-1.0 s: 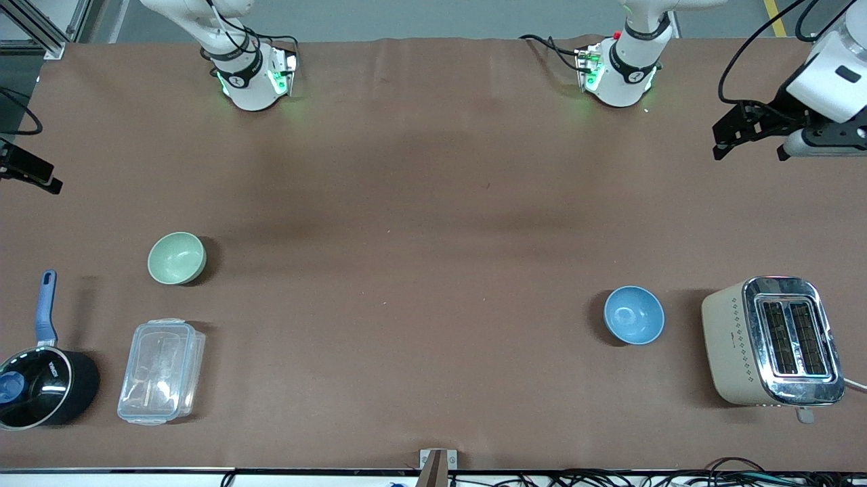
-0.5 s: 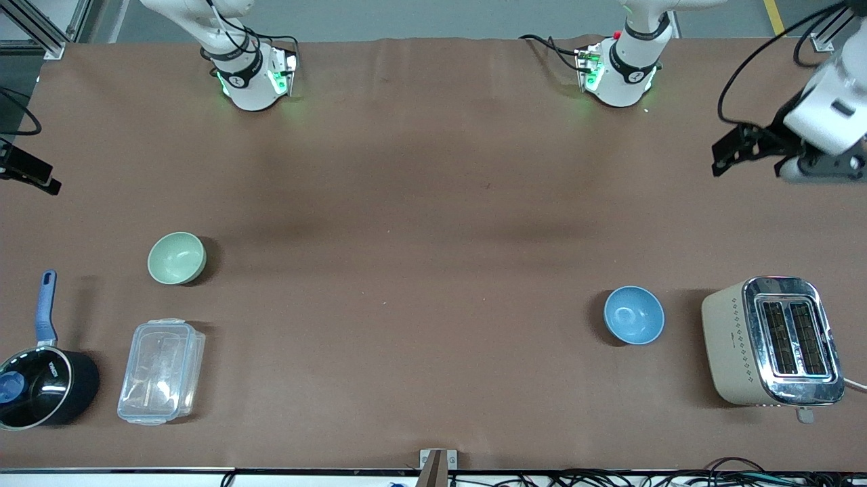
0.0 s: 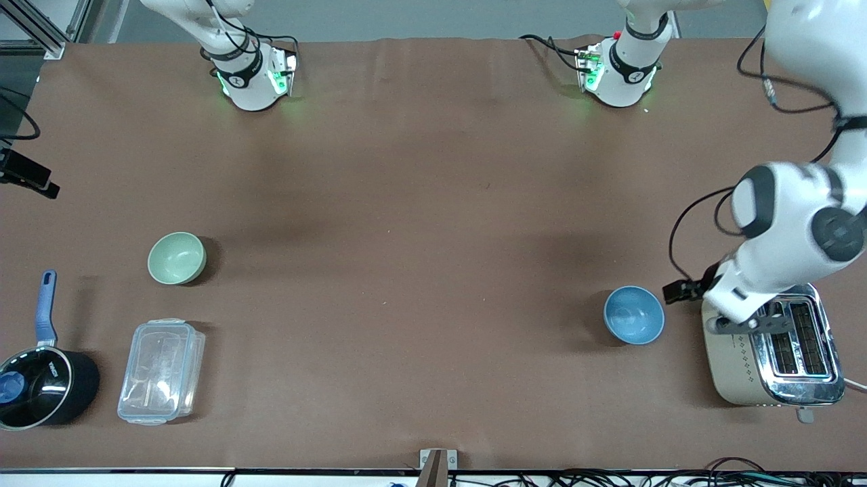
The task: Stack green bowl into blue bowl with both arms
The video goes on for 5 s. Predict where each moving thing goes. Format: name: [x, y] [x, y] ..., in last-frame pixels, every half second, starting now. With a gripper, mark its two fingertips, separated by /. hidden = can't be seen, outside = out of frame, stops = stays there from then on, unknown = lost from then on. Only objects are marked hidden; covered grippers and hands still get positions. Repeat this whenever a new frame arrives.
blue bowl: [634, 315] [632, 315] [620, 317] [550, 314] [445, 279] [413, 254] stops
green bowl: [176, 258] [176, 258] [176, 258] [176, 258] [176, 258] [176, 259] [176, 262] [172, 263] [228, 260] [317, 253] [373, 251]
robot's left gripper: [668, 301]/[710, 300] [646, 318]/[677, 318] [654, 320]/[656, 320] [576, 320]/[578, 320] [467, 273]/[468, 273] [436, 246]/[438, 246] [432, 257]/[444, 253] [552, 284]/[599, 270] [666, 227]/[725, 222] [733, 168]/[790, 170] [728, 153]/[786, 156]
robot's right gripper: outside/[54, 193] outside/[37, 198] [42, 214]/[78, 219] [108, 237]/[133, 240] [130, 251]/[154, 255] [144, 254]/[164, 257] [163, 257]/[167, 257] [148, 264]/[149, 264] [208, 258]/[209, 258] [299, 241]/[300, 241] [356, 244]/[357, 245]

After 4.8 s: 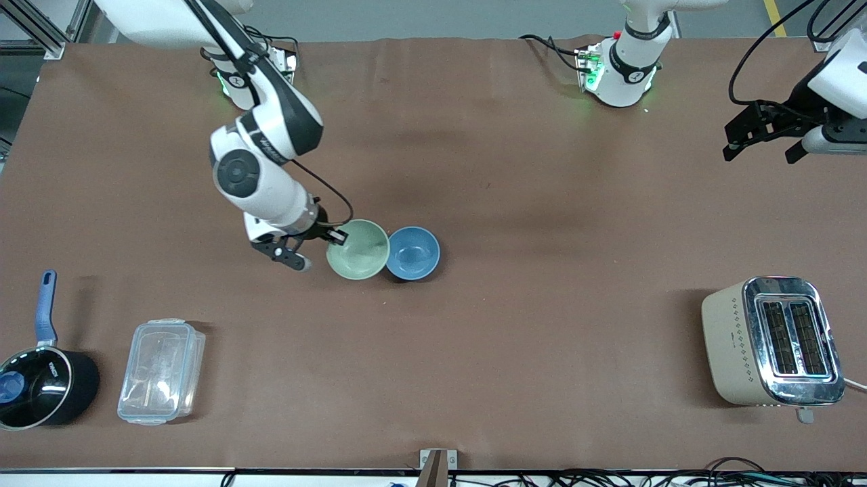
green bowl: [358, 249] [390, 254] [409, 249] [414, 244] [413, 247] stops
robot's right gripper: [333, 239]/[334, 240] [371, 246]/[372, 247] [390, 236]/[391, 236] [390, 235]/[391, 236] [389, 239]/[391, 240] [389, 240]/[390, 241] [381, 237]/[397, 244] [333, 240]/[368, 254] [225, 236]/[271, 251] [103, 194]/[154, 203] outside/[47, 161]

